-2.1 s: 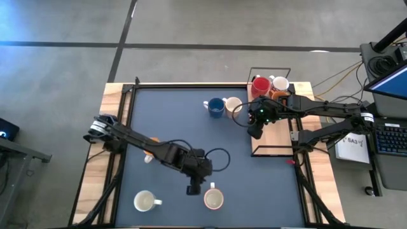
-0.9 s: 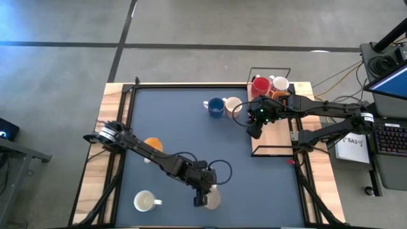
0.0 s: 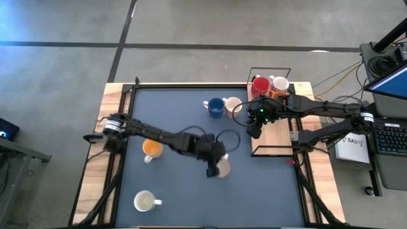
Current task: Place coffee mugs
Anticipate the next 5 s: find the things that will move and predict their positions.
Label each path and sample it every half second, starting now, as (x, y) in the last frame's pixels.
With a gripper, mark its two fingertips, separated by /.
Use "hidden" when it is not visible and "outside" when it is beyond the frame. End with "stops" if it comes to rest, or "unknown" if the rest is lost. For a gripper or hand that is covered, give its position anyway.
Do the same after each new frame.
pale pink mug: (222, 167) (226, 130) (227, 126) stops
yellow-orange mug with white handle: (152, 149) (152, 149) (152, 149) (152, 149) (152, 149) (152, 149) (152, 149) (155, 151) (171, 144) (185, 135) (196, 128)
robot's left gripper: (221, 158)/(221, 158) (224, 123)/(224, 123) (224, 117)/(224, 118) (219, 115)/(220, 119) (184, 134)/(186, 138) (152, 134)/(156, 137) (142, 138)/(147, 143) (152, 144)/(154, 147) (166, 137)/(166, 137) (181, 127)/(181, 127) (193, 121)/(193, 121)

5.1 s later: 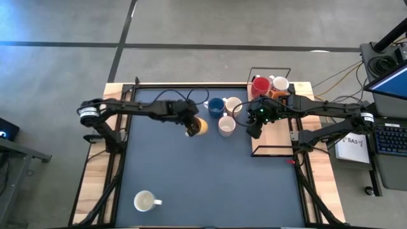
yellow-orange mug with white handle: (198, 127) (200, 125) (203, 123) (202, 123) (205, 122) (209, 120) stops
robot's left gripper: (195, 120)/(195, 120) (197, 119)/(197, 119) (200, 116)/(200, 116) (200, 113)/(203, 116) (204, 110)/(206, 113) (201, 115)/(203, 118) (178, 140)/(180, 144) (146, 171)/(148, 175) (136, 189)/(138, 193) (138, 190)/(140, 195) (150, 186)/(151, 187)

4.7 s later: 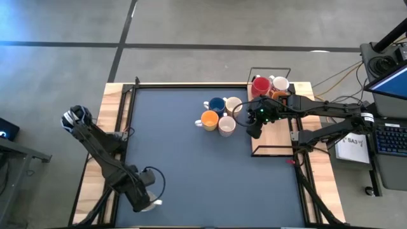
white mug: (146, 201) (155, 197) (179, 170) (196, 149) (202, 136) stops
robot's left gripper: (142, 190)/(144, 195) (155, 184)/(155, 185) (177, 161)/(177, 161) (193, 139)/(193, 139) (197, 129)/(197, 129) (204, 125)/(205, 128) (195, 125)/(196, 128) (181, 115)/(182, 118) (174, 112)/(176, 115) stops
robot's right gripper: (247, 122)/(248, 118) (247, 122)/(248, 118) (247, 122)/(248, 118) (247, 122)/(248, 118) (247, 122)/(248, 118) (247, 122)/(248, 118) (247, 122)/(248, 118) (247, 122)/(248, 118) (247, 122)/(248, 118) (237, 120)/(239, 116) (238, 117)/(240, 114)

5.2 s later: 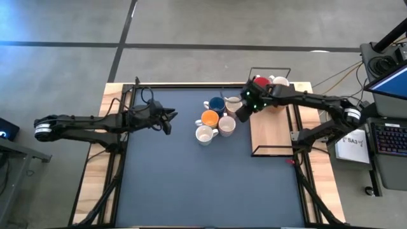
cream mug: (233, 107) (233, 107) (233, 107) (233, 107) (235, 106) (238, 104) (241, 102) (250, 106) (256, 105) (259, 104) (261, 103)
blue mug: (216, 107) (216, 107) (216, 107) (214, 107) (208, 106) (201, 105) (195, 104) stops
robot's right gripper: (241, 111)/(244, 109) (241, 104)/(244, 103) (238, 105)/(242, 104) (238, 106)/(240, 105) (238, 105)/(238, 105) (237, 99)/(237, 99) (250, 97)/(250, 97) (259, 100)/(260, 100) (264, 100)/(265, 100) (265, 99)/(266, 98) (268, 94)/(271, 92)

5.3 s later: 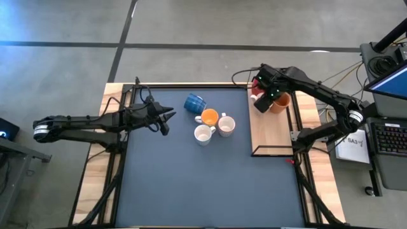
robot's right gripper: (265, 100)/(267, 98) (260, 108)/(262, 104) (260, 107)/(262, 104) (259, 106)/(260, 103) (258, 104)/(260, 101) (257, 102)/(258, 99) (255, 98)/(257, 95) (243, 110)/(245, 108) (234, 116)/(237, 112) (231, 119)/(234, 116) (231, 121)/(232, 119)

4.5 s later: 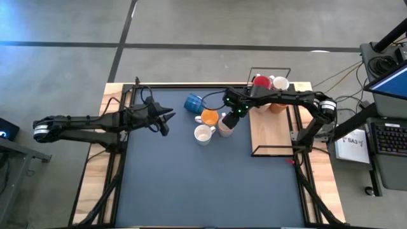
pale pink mug: (226, 126) (227, 127) (233, 127) (246, 121) (258, 125) (259, 126) (261, 127) stops
robot's right gripper: (231, 119)/(234, 116) (231, 121)/(232, 119) (236, 122)/(236, 122) (253, 117)/(253, 117) (265, 121)/(266, 121) (269, 125)/(271, 125) (266, 120)/(269, 118) (262, 117)/(263, 112) (259, 120)/(258, 115) (257, 121)/(256, 117) (260, 121)/(260, 121)

